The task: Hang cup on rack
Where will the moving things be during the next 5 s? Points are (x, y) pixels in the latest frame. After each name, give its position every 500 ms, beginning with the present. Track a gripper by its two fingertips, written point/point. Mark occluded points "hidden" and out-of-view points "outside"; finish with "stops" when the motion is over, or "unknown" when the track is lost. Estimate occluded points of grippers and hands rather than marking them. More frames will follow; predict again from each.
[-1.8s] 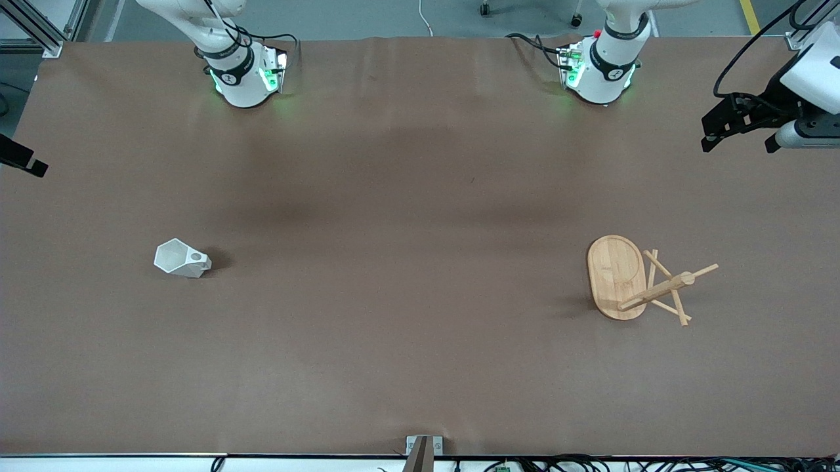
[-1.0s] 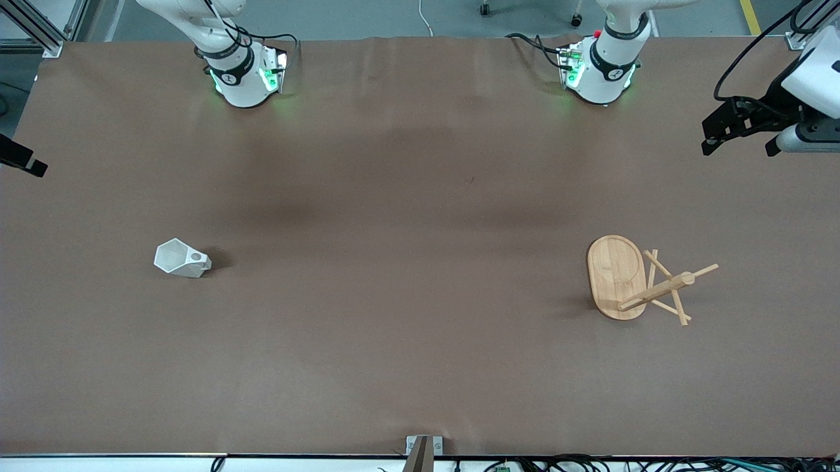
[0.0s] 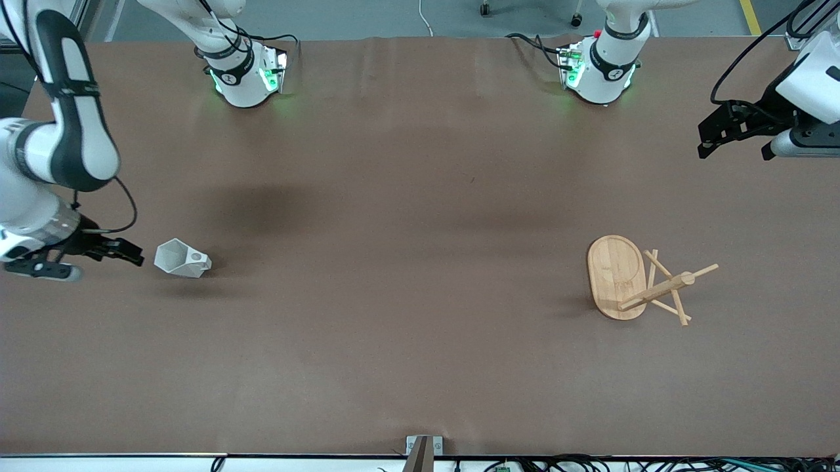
white hexagonal cup: (181, 258) (181, 258) (181, 258) (181, 258) (181, 258) (180, 259) (169, 261) (216, 255) (288, 235) (354, 205) (392, 187)
robot's left gripper: (702, 154)/(761, 156) (701, 150)/(759, 151) (700, 150)/(758, 151) (697, 149)/(755, 151) (696, 148)/(754, 150) (697, 148)/(755, 150) (696, 148)/(755, 150) (693, 148)/(752, 150) (677, 145)/(735, 151) (598, 118)/(649, 140) (500, 82)/(544, 119)
robot's right gripper: (101, 256)/(137, 261) (135, 258)/(169, 261) (146, 254)/(177, 256) (153, 256)/(171, 258) (154, 258)/(168, 259) (160, 258)/(164, 258) (145, 260)/(146, 260) (174, 260)/(176, 260) (277, 240)/(278, 239) (345, 206)/(346, 206) (382, 189)/(383, 189)

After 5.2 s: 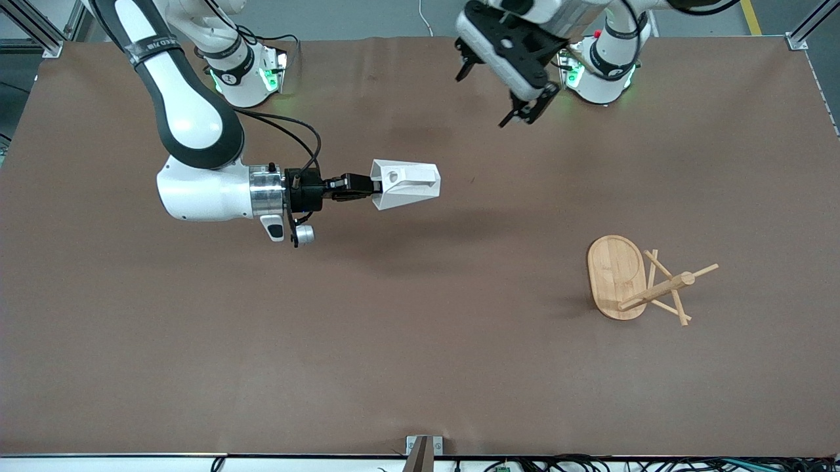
white hexagonal cup: (404, 184) (409, 180) (409, 180) (409, 180) (410, 180) (411, 180) (411, 178) (411, 177) (425, 179) (442, 182) (463, 189)
robot's left gripper: (462, 81)/(501, 123) (431, 125)/(456, 171) (424, 141)/(442, 186) (424, 146)/(438, 192) (418, 154)/(432, 198) (418, 154)/(432, 198) (419, 160)/(429, 194) (419, 159)/(429, 193) (423, 153)/(433, 188) (440, 153)/(462, 184) (456, 160)/(489, 180)
robot's right gripper: (392, 186)/(392, 186) (396, 182)/(397, 182) (397, 182)/(398, 181) (397, 182)/(398, 181) (397, 181)/(398, 181) (398, 181)/(398, 180) (399, 180)/(399, 180) (399, 179)/(400, 178) (382, 186)/(389, 179) (296, 213)/(304, 207) (190, 233)/(217, 232)

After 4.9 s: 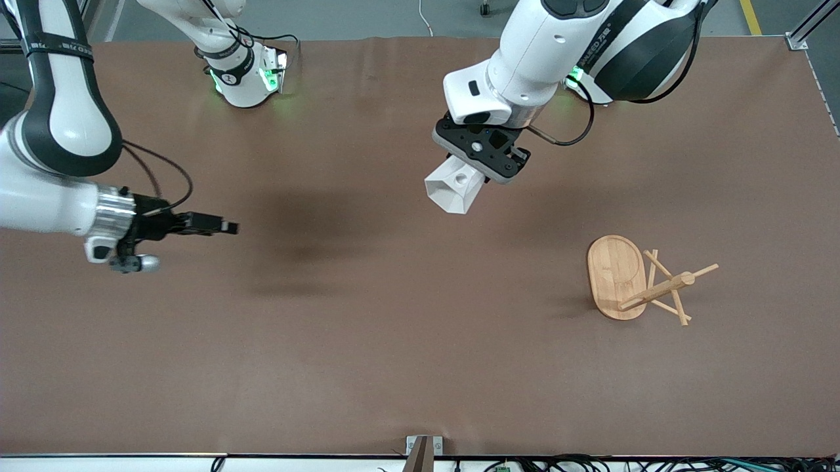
white hexagonal cup: (455, 185) (502, 208) (549, 231) (590, 243) (603, 246) (616, 248) (626, 249) (631, 255) (636, 263) (642, 280) (643, 281)
robot's left gripper: (453, 156)/(485, 178) (483, 180)/(518, 197) (538, 210)/(573, 220) (582, 217)/(615, 228) (599, 222)/(630, 232) (608, 222)/(637, 236) (619, 224)/(648, 238) (622, 229)/(652, 243) (627, 238)/(656, 250) (631, 242)/(670, 259) (663, 221)/(709, 234)
robot's right gripper: (213, 230)/(236, 228) (87, 235)/(127, 236) (33, 180)/(77, 189) outside/(37, 165) outside/(54, 166) outside/(55, 165) outside/(55, 165) outside/(53, 165) outside/(47, 164) stops

